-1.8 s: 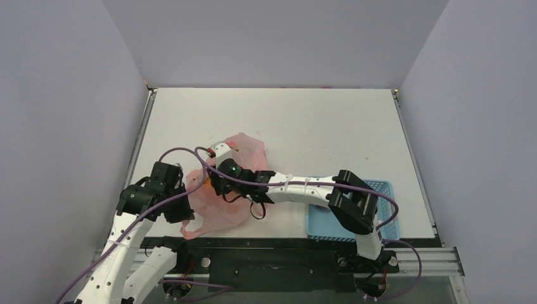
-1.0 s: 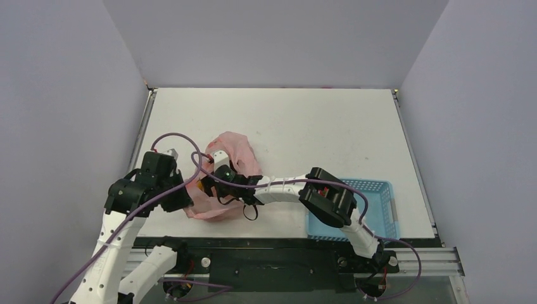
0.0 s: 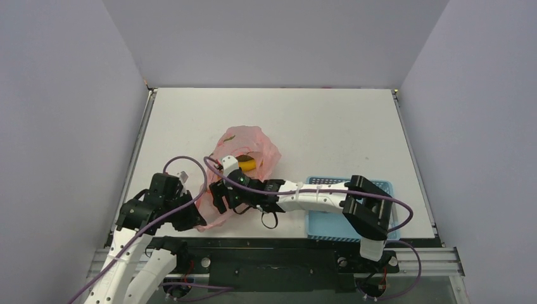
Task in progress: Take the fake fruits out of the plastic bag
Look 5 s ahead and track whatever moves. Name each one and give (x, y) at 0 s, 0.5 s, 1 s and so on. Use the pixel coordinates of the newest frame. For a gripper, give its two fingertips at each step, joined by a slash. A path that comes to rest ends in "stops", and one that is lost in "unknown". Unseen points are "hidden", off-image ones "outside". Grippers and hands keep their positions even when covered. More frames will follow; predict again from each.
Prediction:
pink plastic bag: (238, 174) (237, 177) (239, 177) (236, 179) (235, 178) (237, 182) (240, 182) (239, 181) (237, 185) stops
fake peach: hidden (221, 186) (219, 186) (217, 185) (224, 188) (230, 190) (234, 187) (232, 187) (229, 193) stops
robot's left gripper: (205, 223)/(205, 223) (202, 229)/(202, 229) (203, 229)/(203, 229) (201, 221)/(207, 219) (203, 208)/(212, 202) (210, 212)/(218, 204) (217, 208)/(224, 199) (218, 201)/(223, 196) (212, 209)/(212, 209) (215, 210)/(215, 210) (218, 210)/(218, 210)
robot's right gripper: (215, 201)/(228, 193) (221, 213)/(226, 210) (223, 195)/(235, 190) (221, 197)/(223, 196) (225, 198)/(228, 196) (233, 215)/(236, 213) (229, 215)/(234, 212) (226, 218)/(230, 215) (230, 206)/(239, 202) (221, 188)/(243, 181) (223, 192)/(240, 187)

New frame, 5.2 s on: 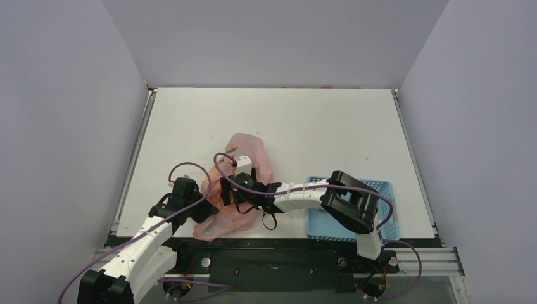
fake peach: (232, 195) (236, 197) (252, 194) (313, 176) (341, 202) (332, 219) (324, 221) stops
robot's right gripper: (222, 194)/(239, 189) (216, 200)/(233, 193) (230, 195)/(247, 186) (304, 177)/(321, 177) (333, 194)/(350, 203) (325, 216)/(341, 225) (314, 215)/(331, 223) (315, 210)/(336, 220) (320, 191)/(342, 198) (247, 204)/(268, 190) (228, 204)/(237, 194)

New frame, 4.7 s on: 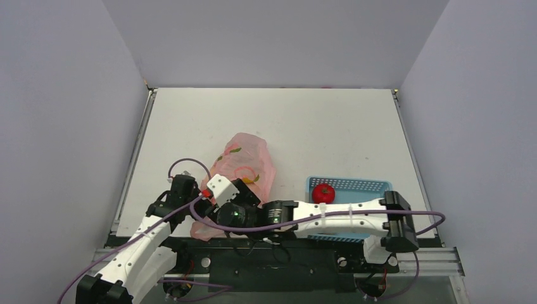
yellow fake banana: (244, 180) hidden hidden hidden hidden hidden (247, 180) (252, 191) (249, 190) hidden hidden
robot's left gripper: (217, 209)/(217, 209) (215, 198)/(215, 198) (219, 199)/(219, 199) (221, 206)/(221, 206) stops
robot's right gripper: (223, 211)/(238, 197) (230, 194)/(239, 185) (233, 173)/(245, 168) (235, 180)/(246, 173) (235, 177)/(246, 169) (237, 177)/(245, 169) (241, 183)/(244, 179) (242, 197)/(242, 196) (241, 194)/(245, 189) (241, 200)/(251, 186) (238, 202)/(241, 197)

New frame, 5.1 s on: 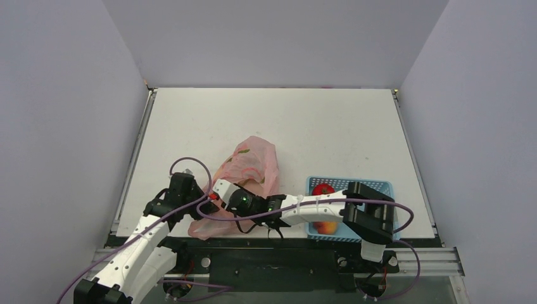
yellow fake banana: hidden (232, 200) (225, 187) (303, 175) (360, 212) (355, 220) (346, 215) (340, 211) stops
robot's right gripper: (236, 202)/(240, 197) (226, 208)/(229, 202) (218, 188)/(220, 184) (296, 170)/(300, 169) (358, 184)/(364, 187) (354, 202)/(359, 206) (333, 197)/(350, 206) (326, 176)/(346, 185) (251, 196)/(269, 185) (226, 207)/(236, 197) (234, 192)/(244, 187)

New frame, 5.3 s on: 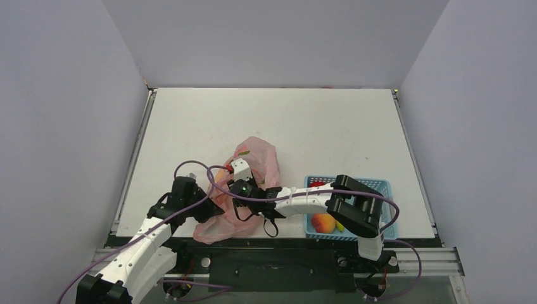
green fake melon with stem: hidden hidden hidden hidden (243, 184) (233, 188) (232, 181) (275, 165) (339, 171) (366, 195) (369, 203)
robot's right gripper: (236, 192)/(243, 188) (240, 187)/(247, 184) (239, 184)/(240, 184) (243, 192)/(243, 192) (239, 201)/(239, 201) (226, 197)/(226, 197) (228, 181)/(228, 181) (256, 151)/(256, 151) (337, 161)/(337, 161) (363, 185)/(363, 185) (364, 179)/(372, 187)

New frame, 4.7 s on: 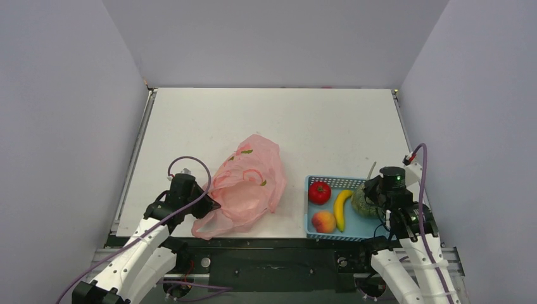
small yellow fake fruit: hidden hidden hidden hidden hidden hidden hidden hidden (241, 174) (241, 175) (250, 191)
robot's left gripper: (219, 205)/(219, 205) (220, 206)/(220, 206) (220, 206)/(220, 206) (220, 202)/(220, 202) (220, 199)/(220, 199) (246, 193)/(246, 193) (228, 211)/(228, 211) (232, 214)/(232, 214) (235, 213)/(235, 213) (235, 212)/(235, 212) (229, 210)/(229, 210)
robot's right gripper: (366, 183)/(366, 183) (363, 179)/(376, 191) (356, 151)/(375, 160) (242, 200)/(255, 190) (230, 192)/(241, 185) (237, 186)/(252, 186) (239, 190)/(254, 193) (243, 173)/(257, 178) (239, 154)/(253, 160) (247, 161)/(255, 163) (246, 178)/(251, 179)

